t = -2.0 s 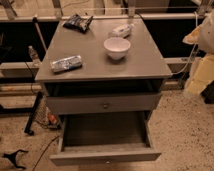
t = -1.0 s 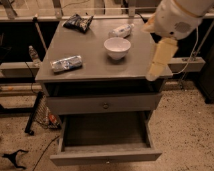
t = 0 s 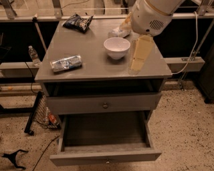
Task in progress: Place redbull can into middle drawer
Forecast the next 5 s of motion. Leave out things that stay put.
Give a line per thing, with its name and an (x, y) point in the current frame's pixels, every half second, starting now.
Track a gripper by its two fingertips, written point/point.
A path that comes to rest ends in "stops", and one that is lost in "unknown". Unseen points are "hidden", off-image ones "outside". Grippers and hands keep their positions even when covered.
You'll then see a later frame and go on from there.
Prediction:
robot gripper with yellow fingers: (133, 72)/(120, 28) (127, 68)/(114, 27) (120, 64)/(109, 27) (115, 62)/(104, 27) (110, 62)/(101, 29) (106, 62)/(93, 31) (100, 62)/(84, 33) (94, 64)/(78, 37) (90, 67)/(74, 40) (88, 69)/(71, 43) (84, 70)/(71, 48)

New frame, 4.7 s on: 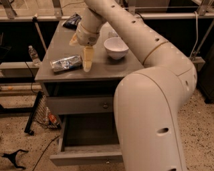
silver and blue Red Bull can: (66, 63) (66, 63) (66, 63) (67, 63) (70, 62) (73, 65) (78, 73) (80, 79) (80, 83) (81, 90) (83, 100)
robot gripper with yellow fingers: (87, 70)/(70, 44) (83, 71)/(71, 51) (79, 68)/(74, 56) (80, 67)/(75, 56) (84, 66)/(77, 54) (88, 69)/(81, 56) (93, 79)/(87, 65) (94, 84)/(88, 70) (95, 88)/(89, 74) (96, 95)/(90, 82) (97, 105)/(91, 91)

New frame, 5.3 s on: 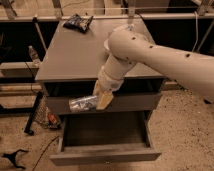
silver and blue Red Bull can: (86, 104) (87, 111) (88, 116) (90, 118) (93, 121) (92, 124) (94, 126) (95, 128) (95, 130) (95, 132) (96, 133)
robot gripper with yellow fingers: (99, 109)/(94, 96) (100, 116)/(94, 103) (101, 121)/(96, 108) (102, 123)/(97, 110) (103, 126)/(99, 113) (102, 129)/(98, 117) (104, 131)/(100, 119) (104, 133)/(100, 121) (104, 135)/(100, 123) (104, 137)/(101, 125) (105, 139)/(102, 127)

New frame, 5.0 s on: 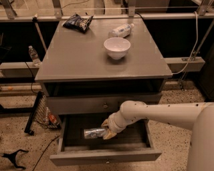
silver and blue Red Bull can: (96, 133) (95, 135) (93, 137) stops
robot gripper with yellow fingers: (105, 139)/(102, 127) (104, 140)/(101, 128) (101, 141)/(98, 131) (100, 141)/(98, 130) (100, 140)/(97, 130) (99, 140)/(97, 128) (99, 141)/(96, 127) (104, 148)/(97, 119) (106, 148)/(99, 118) (109, 147)/(103, 116) (113, 146)/(107, 114)

